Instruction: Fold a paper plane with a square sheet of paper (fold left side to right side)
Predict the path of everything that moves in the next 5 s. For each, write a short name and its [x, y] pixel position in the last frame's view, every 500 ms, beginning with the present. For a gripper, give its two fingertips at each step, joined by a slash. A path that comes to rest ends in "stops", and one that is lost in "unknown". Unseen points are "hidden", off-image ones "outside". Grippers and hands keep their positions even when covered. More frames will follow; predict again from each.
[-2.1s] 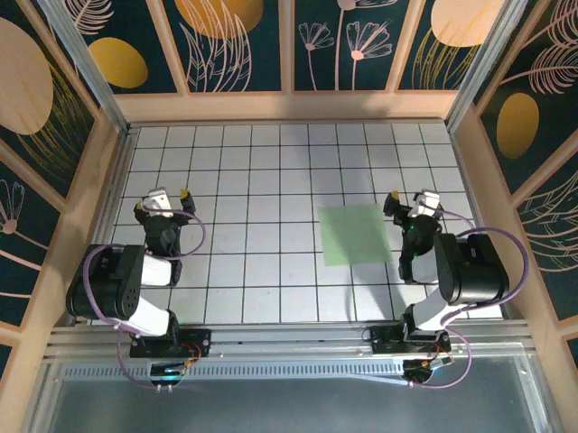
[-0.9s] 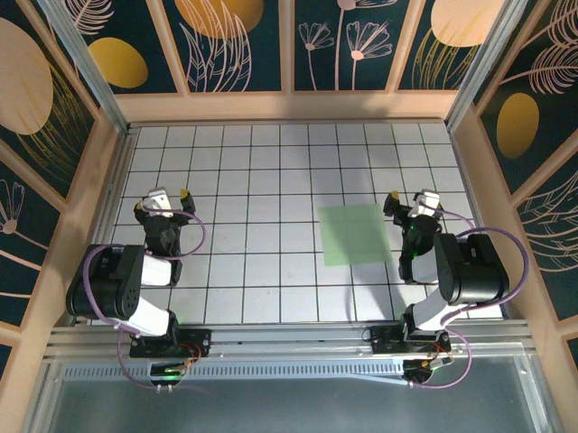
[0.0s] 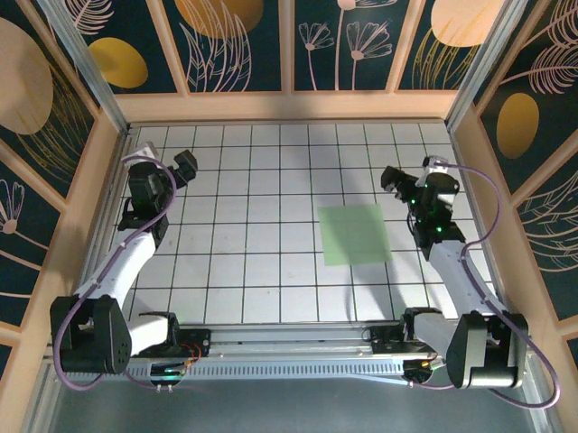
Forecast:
green square paper: [354, 235] [354, 235] [354, 235] [353, 234] [339, 228] [314, 218] [308, 216] stops
robot's left gripper: [157, 167]/[185, 153] [238, 200]/[263, 194] [261, 210]/[285, 204] [259, 208]/[284, 202] [256, 207]/[282, 201] [249, 208]/[276, 200] [247, 207]/[274, 199] [257, 204]/[278, 197] [284, 219]/[290, 217] [284, 232]/[287, 231] [283, 232]/[286, 232]
robot's right gripper: [391, 169]/[420, 179] [363, 206]/[384, 219] [350, 225]/[369, 236] [347, 232]/[363, 241] [333, 227]/[349, 236] [306, 215]/[320, 226] [300, 214]/[315, 224] [310, 197]/[336, 207] [314, 199]/[343, 202] [309, 197]/[337, 197] [306, 203]/[333, 201]

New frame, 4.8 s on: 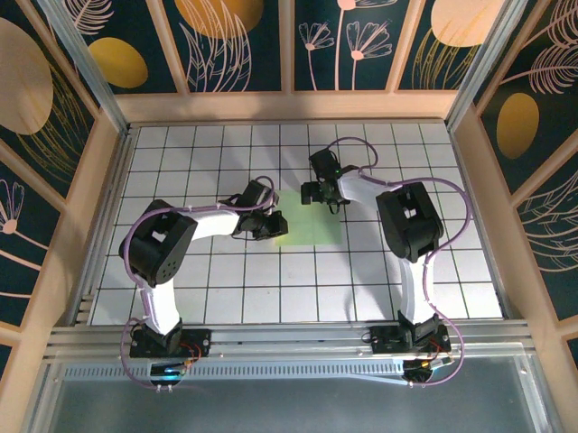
green square paper: [308, 216] [308, 220] [309, 223] [309, 226] [332, 196] [312, 181] [294, 180] [298, 189] [292, 227] [293, 227] [301, 228]
robot's left gripper: [283, 232]/[286, 231] [284, 232]/[286, 231] [284, 231]/[287, 230] [261, 205]/[271, 200] [250, 180]/[259, 175] [260, 168]/[264, 172] [275, 172]/[276, 173] [277, 181]/[277, 181] [271, 219]/[271, 219] [269, 220]/[269, 220] [276, 218]/[283, 214]
robot's right gripper: [309, 199]/[336, 198] [299, 210]/[324, 207] [304, 213]/[318, 211] [313, 215]/[320, 215] [319, 185]/[323, 184] [305, 172]/[306, 171] [293, 172]/[294, 170] [311, 169]/[321, 168] [322, 206]/[325, 207] [317, 225]/[317, 225] [317, 225]/[317, 225]

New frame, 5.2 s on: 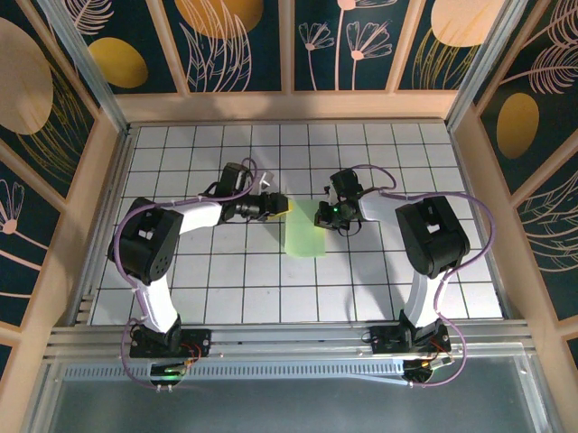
robot's left gripper: [284, 212]/[291, 208] [295, 214]/[301, 211] [297, 212]/[297, 212] [297, 213]/[297, 213] [295, 211]/[297, 209] [283, 202]/[292, 199] [288, 221]/[299, 218] [290, 225]/[300, 223] stops
robot's right gripper: [317, 225]/[317, 225] [318, 222]/[318, 222] [318, 205]/[327, 209] [302, 215]/[310, 219] [307, 218]/[307, 218] [315, 223]/[316, 223] [318, 224]/[318, 224] [318, 224]/[318, 224] [321, 220]/[332, 224] [328, 211]/[341, 216] [328, 212]/[341, 217]

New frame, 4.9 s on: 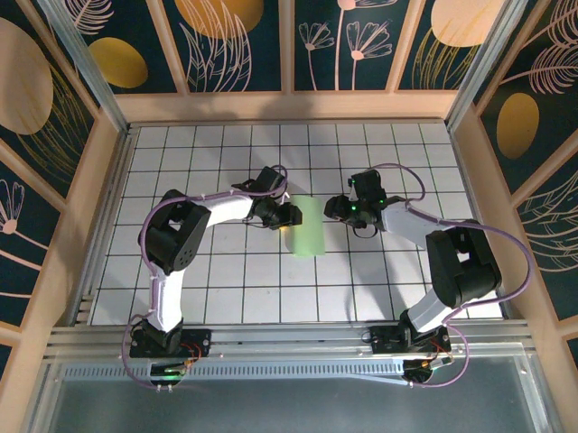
robot's left gripper: [290, 226]/[299, 224] [290, 227]/[300, 225] [290, 227]/[300, 225] [290, 226]/[300, 225] [290, 227]/[300, 225] [290, 227]/[300, 225] [290, 227]/[300, 225] [290, 227]/[300, 225] [290, 224]/[302, 222] [297, 209]/[303, 208] [305, 222]/[307, 222]
robot's right gripper: [328, 212]/[341, 216] [328, 212]/[341, 217] [326, 214]/[339, 219] [324, 215]/[338, 220] [323, 217]/[336, 222] [319, 223]/[331, 227] [318, 223]/[324, 226] [316, 226]/[318, 227] stops

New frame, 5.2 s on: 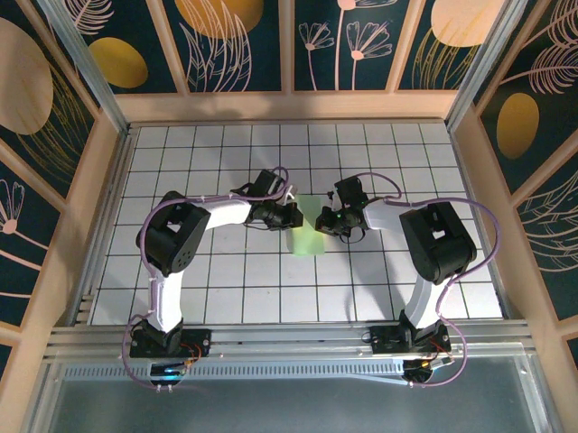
robot's left gripper: [302, 225]/[303, 225] [297, 228]/[297, 228] [285, 226]/[285, 226] [302, 223]/[302, 223] [300, 228]/[300, 228] [300, 228]/[300, 228] [300, 228]/[300, 228] [297, 234]/[297, 234] [292, 243]/[292, 243] [295, 241]/[296, 241] [301, 239]/[301, 239]
robot's right gripper: [317, 230]/[317, 230] [317, 230]/[318, 230] [317, 230]/[317, 230] [317, 230]/[317, 230] [317, 229]/[317, 230] [308, 218]/[308, 218] [303, 217]/[303, 217] stops

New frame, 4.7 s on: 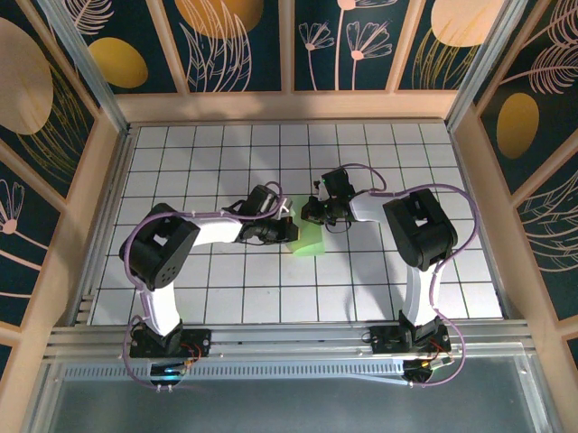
robot's left gripper: [298, 237]/[298, 237] [299, 242]/[299, 242] [293, 252]/[293, 252] [290, 259]/[290, 259] [295, 229]/[295, 229] [299, 233]/[299, 233] [299, 235]/[299, 235] [299, 235]/[299, 235] [301, 229]/[301, 229] [295, 222]/[295, 222] [292, 220]/[292, 220]
robot's right gripper: [303, 217]/[303, 217] [303, 217]/[303, 218] [303, 218]/[303, 218] [303, 218]/[303, 218] [303, 217]/[304, 217] [303, 217]/[304, 217] [305, 213]/[308, 214] [305, 237]/[305, 237] stops

